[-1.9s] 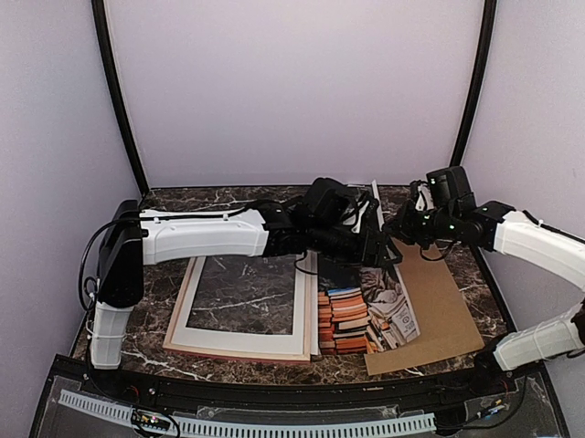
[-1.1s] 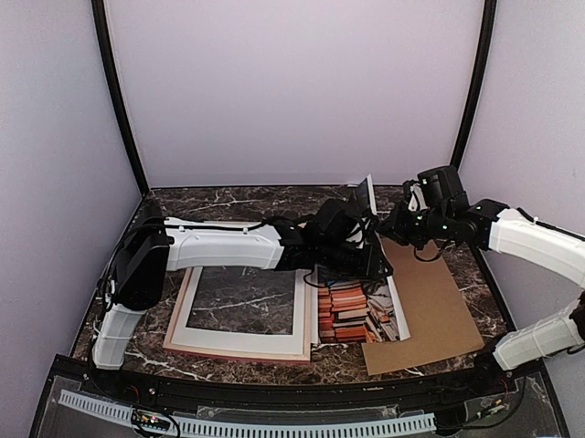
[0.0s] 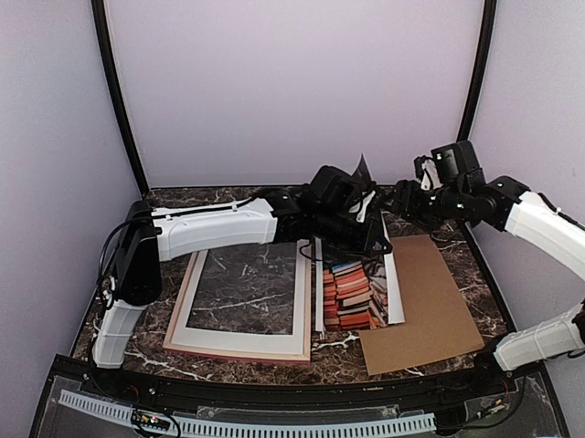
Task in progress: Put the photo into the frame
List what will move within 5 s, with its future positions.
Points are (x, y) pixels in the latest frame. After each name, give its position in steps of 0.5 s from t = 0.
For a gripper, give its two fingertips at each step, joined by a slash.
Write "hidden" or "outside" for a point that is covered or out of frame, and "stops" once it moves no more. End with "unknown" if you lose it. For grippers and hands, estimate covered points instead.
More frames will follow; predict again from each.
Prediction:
photo print with white back: (356, 254) (325, 201) (262, 261) (252, 282) (248, 284) stops
robot's left gripper: (390, 252)/(391, 252) (284, 197)/(284, 197) (210, 280)/(210, 280) (199, 281)/(199, 281) (193, 280)/(193, 280) (195, 283)/(195, 283) (195, 286)/(195, 286) (186, 285)/(199, 287) (184, 263)/(203, 266) (249, 256)/(279, 258) (340, 293)/(370, 300)
robot's right gripper: (381, 204)/(401, 215) (407, 185)/(429, 197) (396, 214)/(418, 224) (392, 221)/(414, 230) (388, 227)/(409, 235) (386, 229)/(407, 237) (385, 234)/(405, 242) (385, 235)/(405, 244) (389, 240)/(413, 247) (429, 258)/(458, 268) (436, 272)/(462, 285)

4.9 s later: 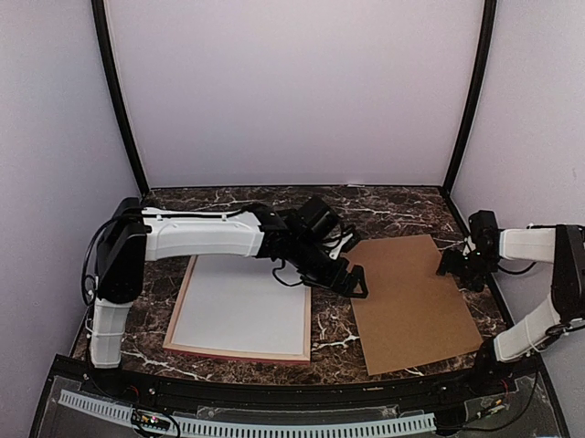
brown backing board: (405, 299) (402, 300) (397, 297) (396, 281) (396, 271) (395, 270) (393, 271) (381, 268) (359, 266) (341, 264) (327, 261)
robot's left gripper: (335, 287)/(365, 294) (345, 307)/(374, 313) (339, 302)/(371, 307) (333, 299)/(365, 303) (335, 298)/(366, 301) (337, 295)/(368, 298) (334, 286)/(365, 287) (341, 253)/(371, 248) (342, 231)/(371, 223) (334, 205)/(363, 193) (324, 199)/(351, 188)
robot's right gripper: (437, 271)/(463, 284) (432, 271)/(455, 286) (434, 270)/(451, 283) (436, 242)/(446, 251) (419, 231)/(425, 240) (417, 236)/(423, 242) (423, 229)/(428, 233) (410, 223)/(418, 229) (382, 219)/(391, 226) (348, 216)/(360, 223) (325, 213)/(338, 219)

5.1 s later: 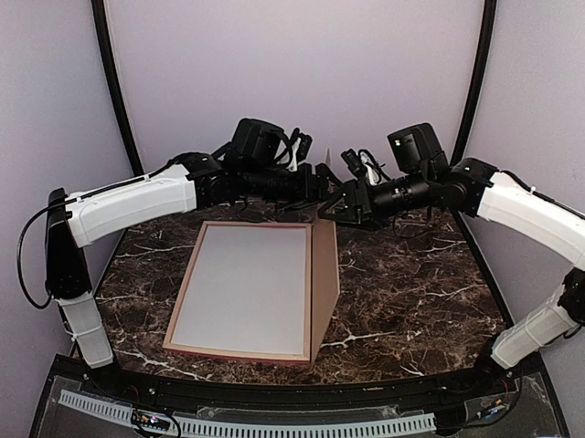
brown backing board: (324, 260) (309, 259) (302, 260) (298, 261) (296, 264) (295, 270) (295, 280) (278, 264) (239, 234) (207, 221) (200, 224)
robot's left gripper: (320, 201)/(346, 191) (299, 191)/(321, 186) (289, 194)/(307, 191) (289, 196)/(302, 193) (289, 198)/(298, 196) (285, 213)/(293, 212) (288, 224)/(289, 224) (257, 218)/(258, 217) (194, 181)/(194, 181) (161, 180)/(162, 179) (157, 181)/(157, 180)
robot's right gripper: (319, 215)/(332, 222) (297, 220)/(309, 227) (287, 221)/(299, 227) (284, 222)/(298, 230) (305, 207)/(319, 216) (327, 214)/(341, 222) (335, 226)/(349, 235) (360, 219)/(377, 226) (353, 247)/(375, 250) (315, 276)/(336, 275) (297, 282)/(318, 281)

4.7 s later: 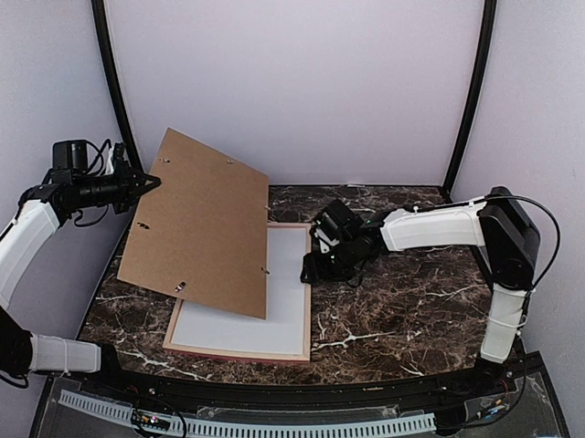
photo print with white back: (248, 287) (248, 287) (248, 287) (258, 288) (276, 291) (285, 294) stops
wooden picture frame: (248, 287) (248, 287) (248, 287) (258, 288) (276, 291) (285, 294) stops
brown backing board: (201, 224) (200, 224) (200, 227) (203, 235) (221, 250) (248, 267) (269, 275) (278, 275) (279, 277) stops
robot's left gripper: (159, 182)/(159, 182) (157, 182)/(157, 181) (160, 186)/(160, 186) (162, 192)/(163, 191) (180, 207)/(180, 206) (204, 224)/(205, 223) (225, 235)/(225, 234) (234, 237)/(234, 237) (234, 241)/(235, 240) (235, 243)/(235, 242) (236, 246)/(236, 245)
robot's right gripper: (302, 280)/(323, 279) (300, 284)/(318, 283) (303, 285)/(315, 284) (311, 284)/(320, 284) (333, 287)/(341, 287) (344, 282)/(359, 283) (363, 256)/(379, 259) (365, 262)/(381, 264) (367, 270)/(383, 272) (368, 273)/(384, 276) (370, 277)/(386, 280)

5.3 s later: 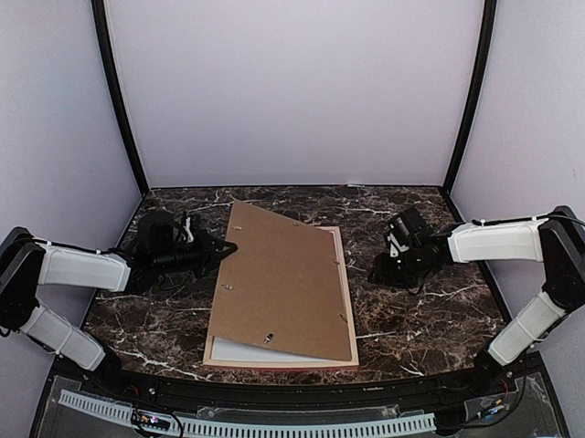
robot's left gripper: (236, 249)/(236, 248) (233, 241)/(233, 240) (238, 236)/(239, 235) (240, 250)/(241, 249) (238, 253)/(238, 252) (237, 257)/(237, 256) stops

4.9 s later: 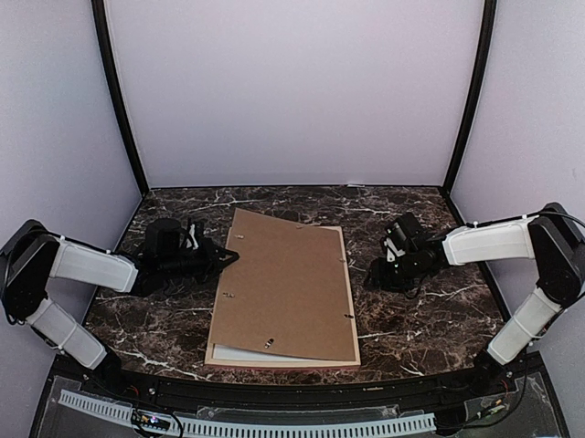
brown backing board: (285, 286) (285, 286) (284, 285) (283, 282) (282, 279) (286, 268) (291, 263) (289, 283) stops
robot's left gripper: (236, 258)/(236, 257) (235, 258)/(236, 257) (232, 257)/(232, 256) (235, 256)/(235, 256) (236, 248)/(237, 247) (241, 230)/(241, 229) (244, 228)/(245, 227) (242, 252)/(242, 251) stops

